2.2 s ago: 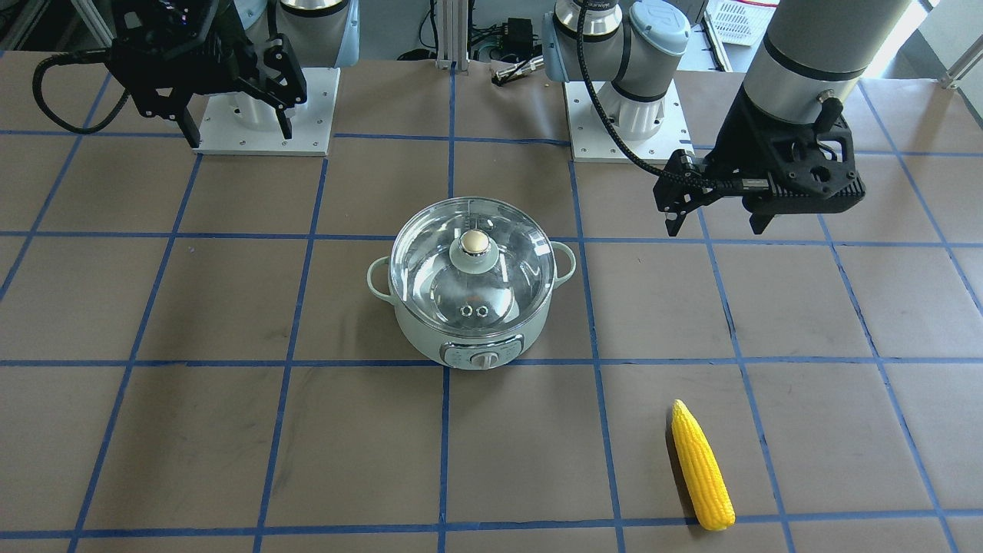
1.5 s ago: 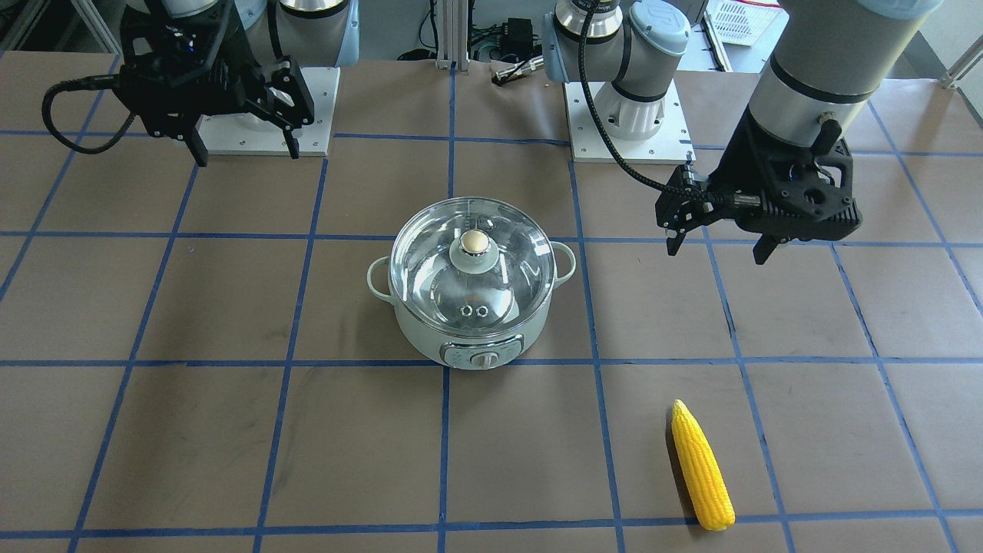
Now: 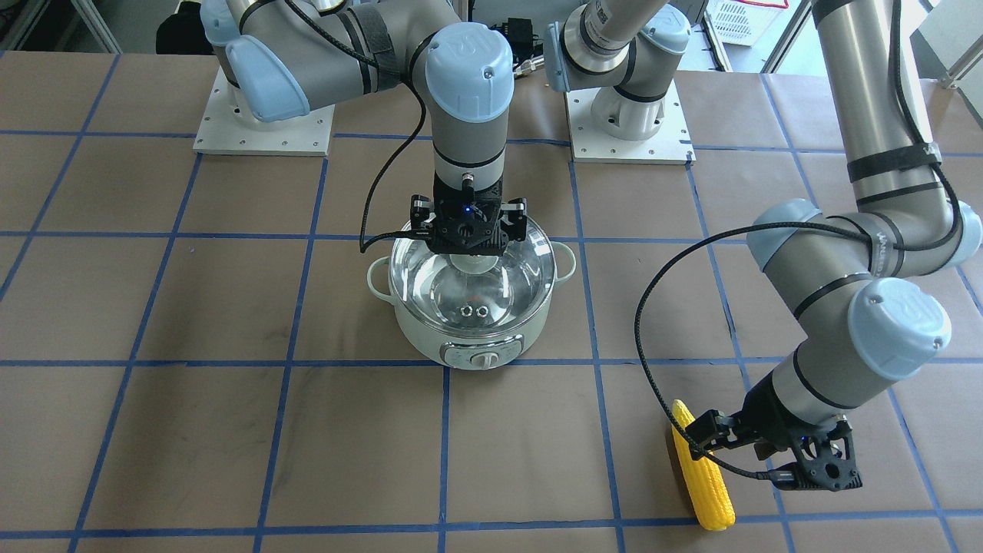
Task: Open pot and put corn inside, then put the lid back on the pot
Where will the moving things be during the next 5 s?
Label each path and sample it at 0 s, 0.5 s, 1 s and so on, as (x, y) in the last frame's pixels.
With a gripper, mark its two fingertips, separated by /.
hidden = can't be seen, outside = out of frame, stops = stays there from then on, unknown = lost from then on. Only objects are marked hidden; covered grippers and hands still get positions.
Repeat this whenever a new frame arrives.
glass pot lid: (472, 261) (472, 261) (467, 261) (357, 265) (248, 269) (175, 271) (167, 270) (159, 268) stops
yellow corn cob: (702, 465) (702, 465) (702, 464) (704, 440) (707, 416) (679, 385) (596, 342) (514, 299) (484, 284) (480, 284) (476, 284)
robot's left gripper: (756, 453)/(695, 453) (735, 468)/(679, 469) (719, 468)/(670, 471) (712, 472)/(687, 474) (736, 450)/(709, 454) (672, 385)/(649, 389) (558, 338)/(533, 340) (499, 299)/(477, 300) (492, 276)/(471, 276) (491, 267)/(471, 267) (502, 267)/(460, 269)
robot's right gripper: (496, 258)/(435, 254) (492, 259)/(447, 257) (489, 260)/(455, 259) (438, 266)/(400, 265) (265, 264)/(223, 266) (166, 243)/(120, 246) stops

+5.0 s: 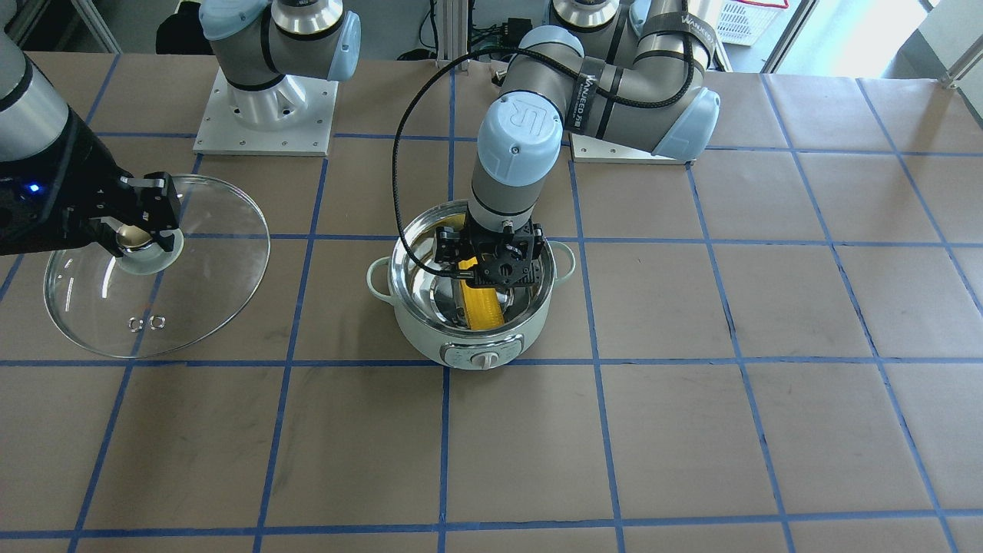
glass pot lid: (157, 267) (159, 266) (208, 267) (297, 269) (388, 267) (470, 263) stops
robot's left gripper: (502, 267)/(460, 269) (520, 263)/(461, 264) (623, 285)/(554, 286) (693, 274)/(614, 271) (743, 249)/(663, 248) (754, 246)/(675, 246) (749, 245)/(671, 246) stops
robot's right gripper: (161, 240)/(115, 243) (162, 239)/(116, 242) (171, 240)/(125, 242) (282, 246)/(239, 246) (427, 252)/(389, 251) (485, 254)/(450, 253) stops

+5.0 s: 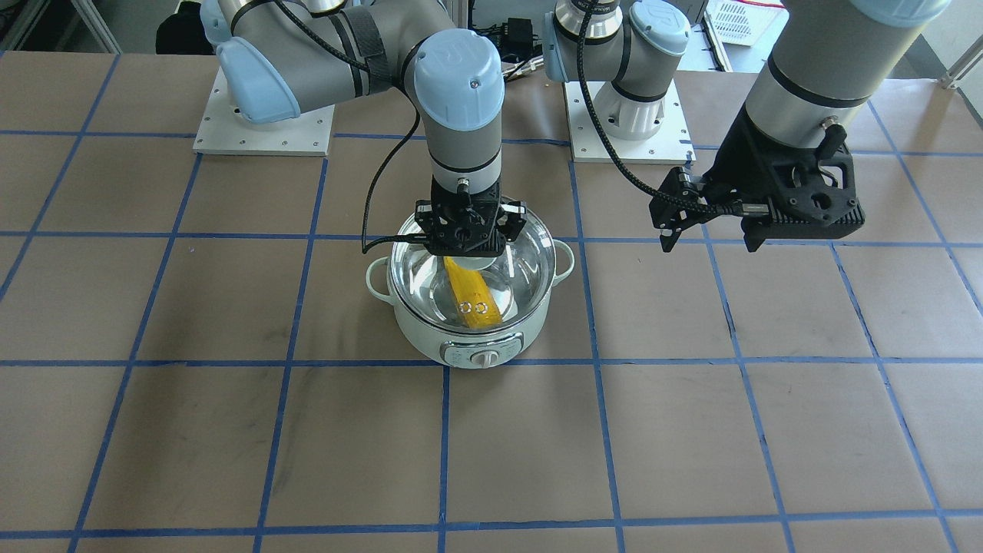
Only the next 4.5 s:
robot's right gripper: (487, 257)/(455, 255) (487, 260)/(454, 259) (501, 260)/(439, 258) (428, 244)/(354, 244) (315, 167)/(227, 172) (267, 169)/(176, 175) (260, 171)/(169, 176) stops

